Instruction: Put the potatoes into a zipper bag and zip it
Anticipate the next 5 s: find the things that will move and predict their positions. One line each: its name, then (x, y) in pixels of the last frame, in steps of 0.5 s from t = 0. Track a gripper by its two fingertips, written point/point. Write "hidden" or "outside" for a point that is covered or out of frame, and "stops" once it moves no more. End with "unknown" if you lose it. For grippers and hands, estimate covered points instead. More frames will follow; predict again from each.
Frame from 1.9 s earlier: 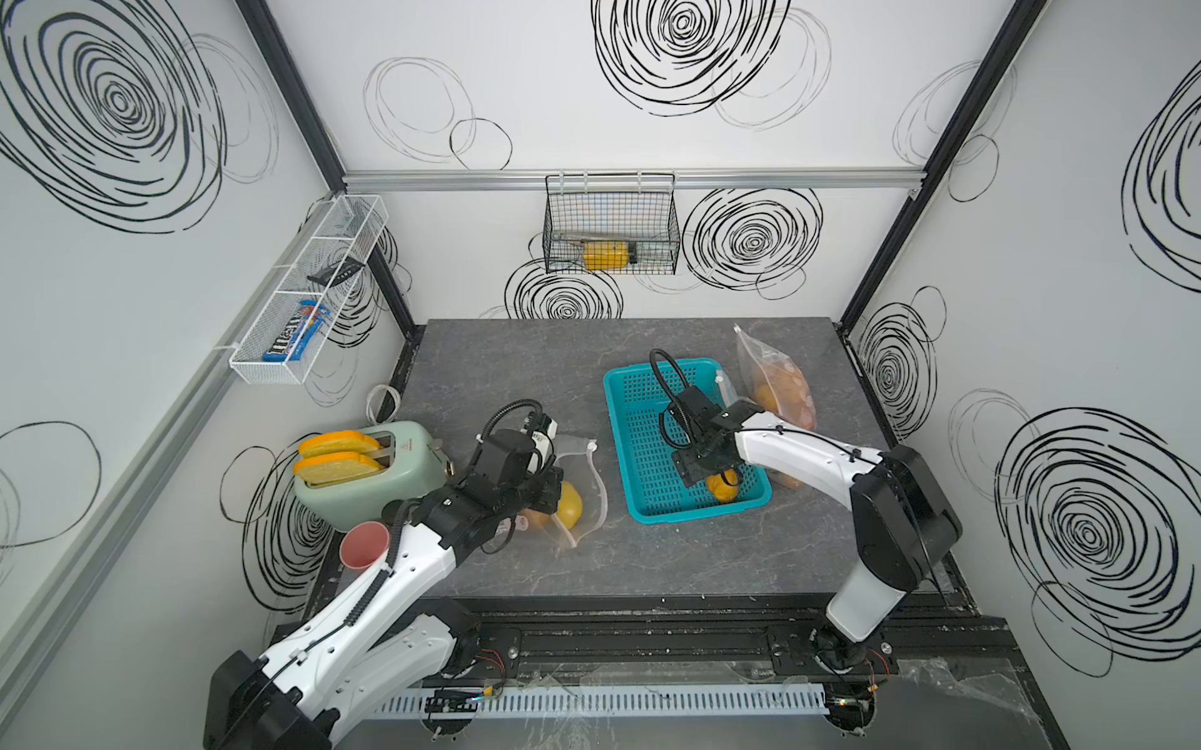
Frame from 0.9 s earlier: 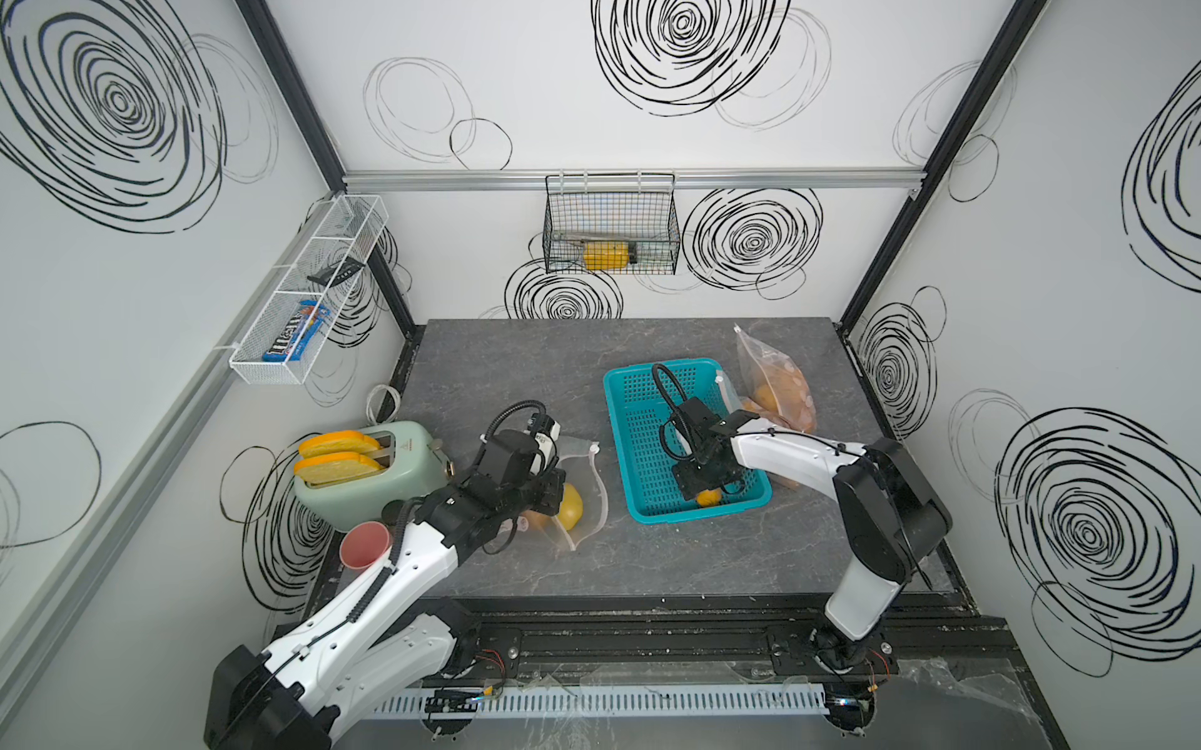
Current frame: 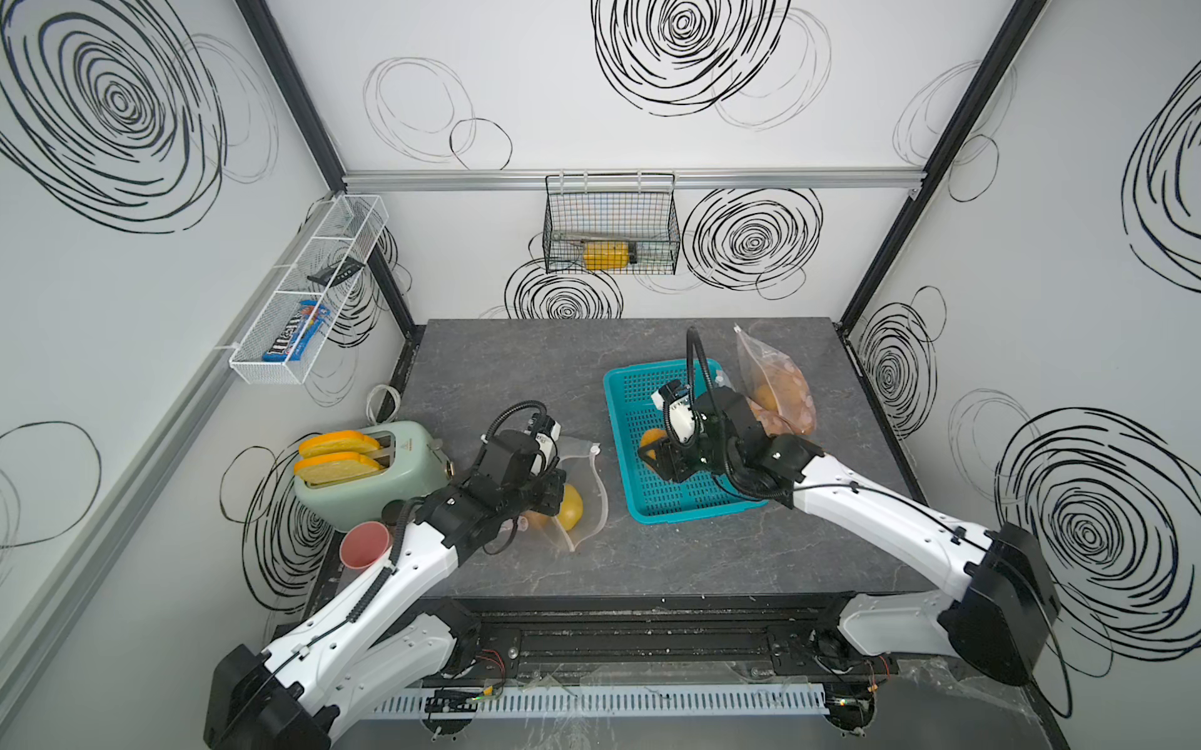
orange-yellow potato: (653, 446) (608, 462) (572, 474) (569, 471) (570, 464) (567, 467) (565, 470) (567, 478) (565, 482) (602, 516) (606, 514)
clear zipper bag with potatoes: (563, 495) (563, 495) (562, 494) (558, 490) (559, 486) (561, 488) (564, 492) (567, 495) (561, 502) (574, 529) (574, 529)
right gripper: (642, 456)/(659, 437) (600, 473)/(611, 452) (565, 486)/(571, 464) (559, 481)/(563, 457) (559, 469)/(564, 443) (563, 459)/(565, 437) (594, 471)/(583, 444) (619, 471)/(636, 444) (631, 476)/(636, 442) (608, 512)/(606, 480) (604, 509)/(606, 493)

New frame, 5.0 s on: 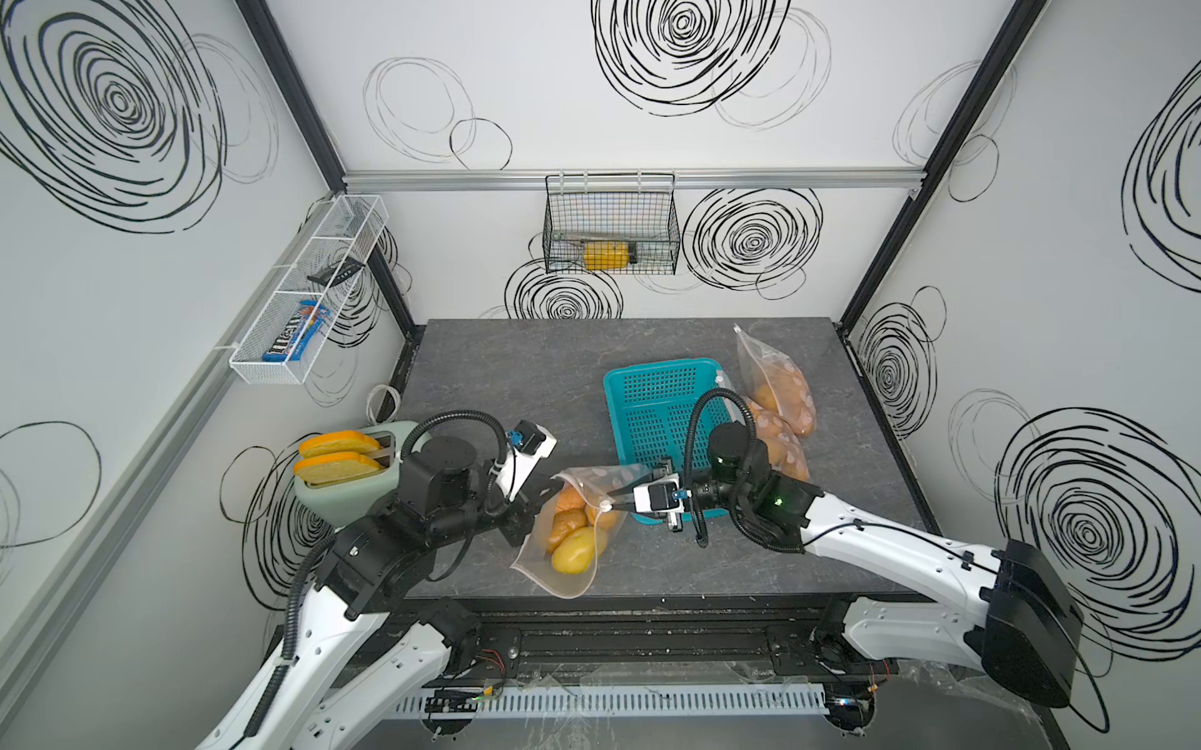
left gripper: (559, 482)/(561, 486) (559, 483)/(561, 487) (559, 484)/(561, 487) (559, 484)/(561, 487) (552, 478)/(560, 482) (543, 471)/(559, 475) (561, 479)/(582, 492) (580, 488)/(603, 507) (589, 492)/(603, 502) (590, 493)/(596, 497) (585, 496)/(591, 500)
right gripper: (604, 508)/(606, 493) (603, 518)/(603, 493) (606, 520)/(606, 496) (604, 519)/(604, 507) (600, 508)/(600, 500) (597, 492)/(597, 487) (594, 489)/(594, 484) (591, 488)/(591, 482) (589, 490)/(589, 484) (589, 491)/(588, 484) (599, 493)/(595, 472)

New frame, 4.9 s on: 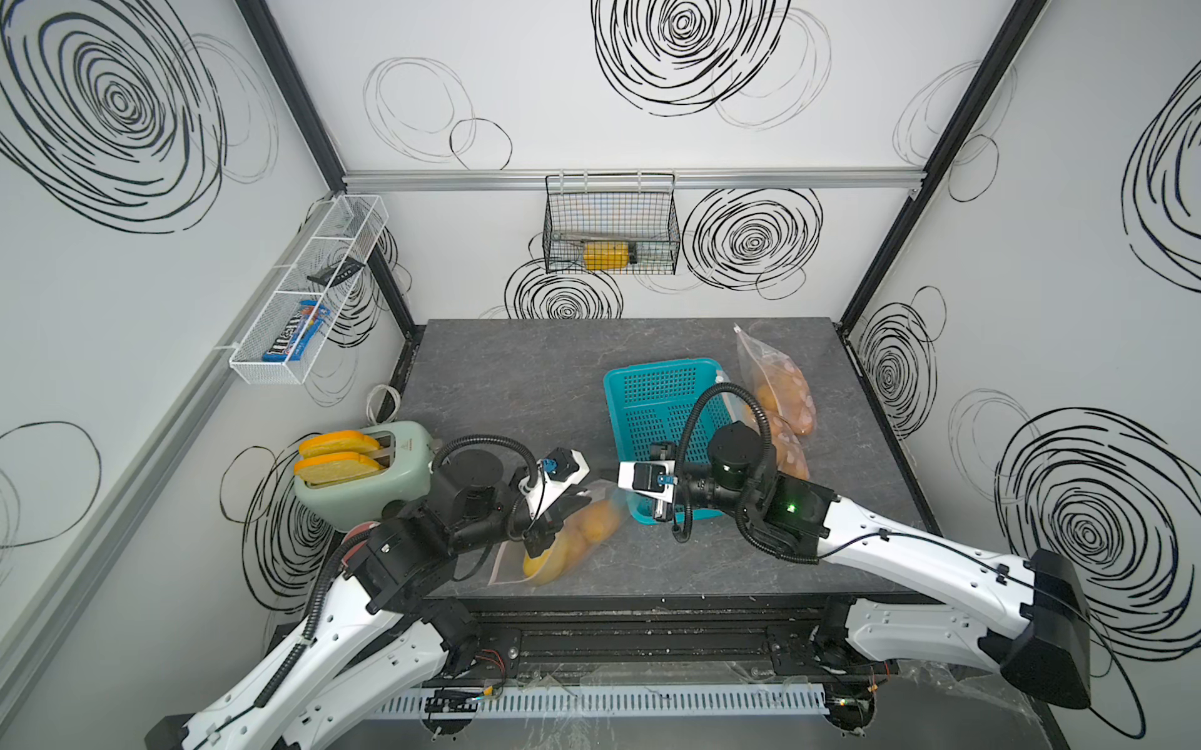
left gripper: (585, 495)/(591, 499) (582, 501)/(587, 504) (584, 515)/(590, 518) (585, 523)/(591, 527) (584, 521)/(590, 525) (581, 519)/(586, 523) (578, 523)/(583, 526) (576, 525)/(582, 529) (575, 525)/(580, 529) (575, 521)/(582, 526) (577, 510)/(590, 523)
right gripper: (599, 491)/(595, 472) (599, 501)/(599, 469) (595, 512)/(592, 485) (592, 519)/(586, 497) (588, 519)/(584, 497) (587, 522)/(584, 497) (587, 533)/(582, 502) (584, 535)/(578, 507) (579, 517)/(575, 505) (579, 504)/(577, 498) (580, 504)/(578, 499)

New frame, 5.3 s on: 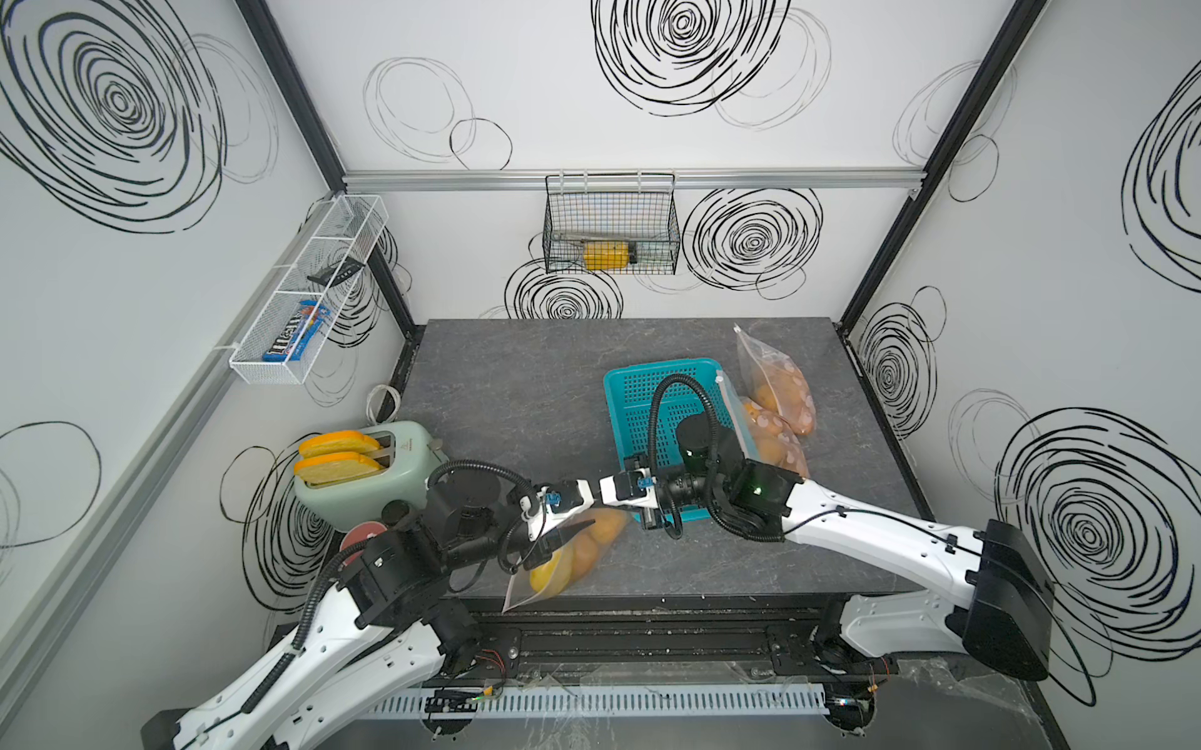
orange-yellow potato: (606, 525) (606, 525) (606, 525) (608, 522) (610, 514) (623, 491) (647, 472) (658, 463) (700, 370) hidden hidden
clear zipper bag with potatoes: (570, 549) (570, 549) (570, 549) (570, 546) (572, 534) (599, 499) (623, 471) (635, 460) (668, 355) (773, 372) (816, 384)
left gripper: (578, 502)/(595, 521) (578, 501)/(593, 516) (584, 502)/(589, 508) (584, 501)/(589, 505) (580, 493)/(585, 497) (572, 487)/(578, 491) (570, 486)/(576, 489) (569, 486)/(575, 491) (551, 462)/(576, 475) (542, 466)/(578, 477) (524, 461)/(565, 464)
right gripper: (580, 504)/(578, 499) (580, 504)/(578, 499) (580, 504)/(578, 499) (591, 498)/(589, 493) (616, 482)/(616, 476) (631, 446)/(631, 441) (661, 412)/(662, 407) (675, 398)/(676, 394) (709, 303)/(712, 299) (768, 348)/(773, 343) (763, 383)/(792, 377)

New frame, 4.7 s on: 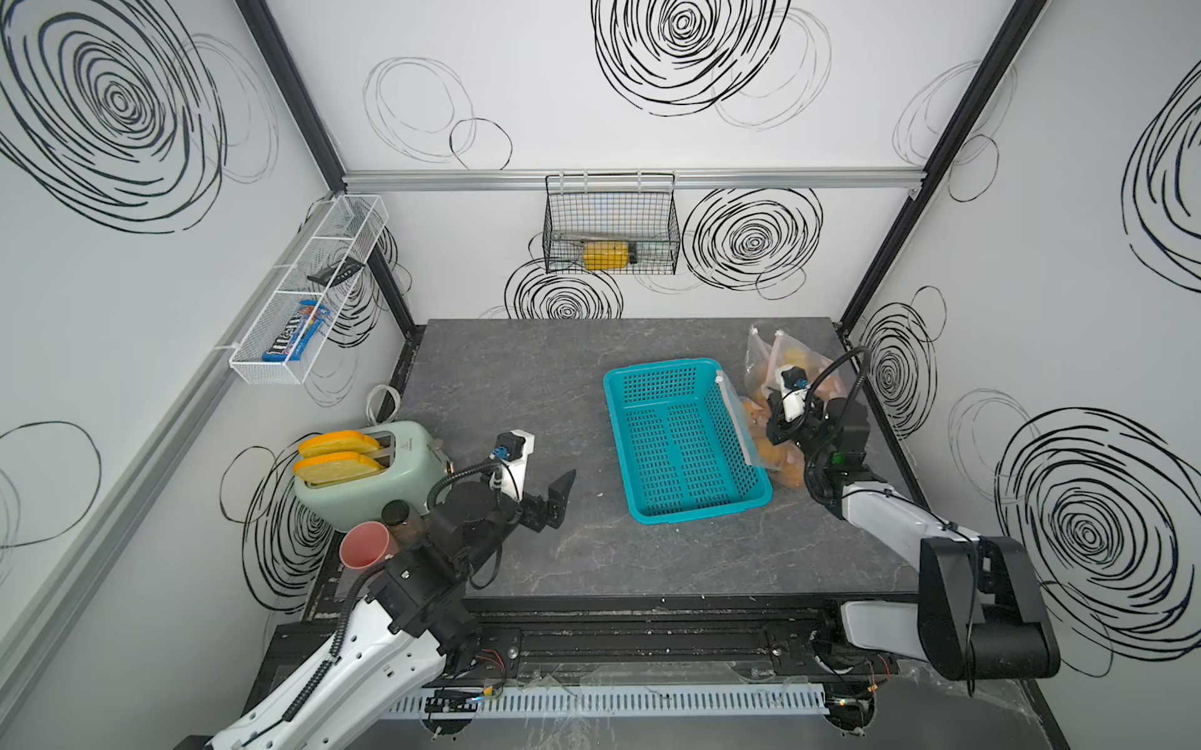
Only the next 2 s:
left gripper: (537, 463)/(576, 471) (516, 459)/(557, 459) (467, 448)/(505, 440) (462, 441)/(500, 437) (466, 426)/(507, 424)
right gripper: (768, 396)/(781, 388) (760, 375)/(799, 369) (782, 434)/(816, 426) (782, 428)/(817, 422) (775, 421)/(813, 417)

